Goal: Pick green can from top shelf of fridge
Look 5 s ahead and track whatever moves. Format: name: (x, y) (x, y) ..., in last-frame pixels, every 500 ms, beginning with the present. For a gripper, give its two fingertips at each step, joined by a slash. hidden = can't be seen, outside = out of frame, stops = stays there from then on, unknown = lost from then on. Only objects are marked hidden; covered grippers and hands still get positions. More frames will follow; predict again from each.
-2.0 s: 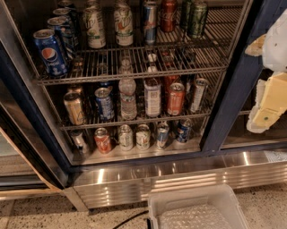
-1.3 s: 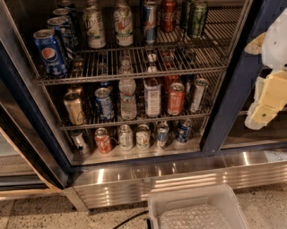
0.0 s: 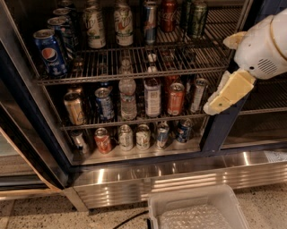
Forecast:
robot gripper: (206, 111)/(224, 42) (192, 112)/(214, 45) (177, 112)/(204, 49) (165, 113)/(196, 61) (153, 114)/(187, 74) (152, 107)/(191, 67) (150, 105)/(193, 66) (147, 91)/(198, 56) (149, 79)/(203, 50) (151, 67)/(208, 44) (151, 64)/(210, 42)

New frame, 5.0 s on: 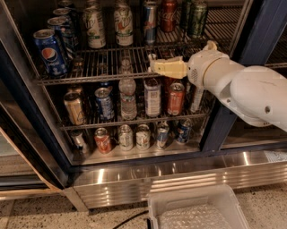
robot gripper: (151, 64)/(210, 42) (145, 56)/(205, 37) (142, 47)/(202, 31) (145, 41)/(204, 27) (149, 35)/(209, 23) (154, 31)/(212, 21) (158, 30)/(217, 22) (165, 22)/(222, 17) (173, 14)/(228, 9) (175, 14)/(229, 10) (176, 14)/(230, 11)

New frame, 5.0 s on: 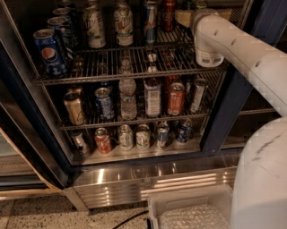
green can: (198, 20) (198, 20) (198, 20) (198, 20) (197, 20) (197, 18) (198, 16) (200, 13) (200, 11) (198, 13) (194, 18)
robot gripper: (176, 14)/(230, 11) (175, 15)/(228, 12) (178, 14)/(222, 12) (186, 14)/(210, 13) (187, 14)/(208, 13) (187, 13)/(208, 13) (188, 11)/(209, 10) (189, 7)/(210, 6) (189, 6)/(211, 4) (186, 7)/(209, 5) (183, 10)/(205, 8)

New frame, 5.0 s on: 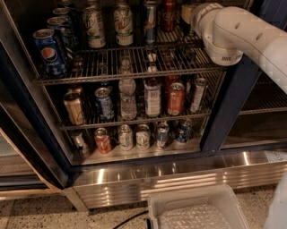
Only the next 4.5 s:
green can: (194, 18) (192, 20) (190, 21) (190, 21) (191, 21) (196, 20) (196, 18) (193, 19) (187, 20) (186, 21)
robot gripper: (183, 10)/(205, 8) (181, 11)/(203, 8) (178, 12)/(201, 8) (179, 12)/(201, 8) (179, 12)/(202, 8) (184, 11)/(207, 6) (183, 8)/(208, 3) (181, 10)/(206, 4) (175, 12)/(200, 4) (173, 14)/(201, 4)

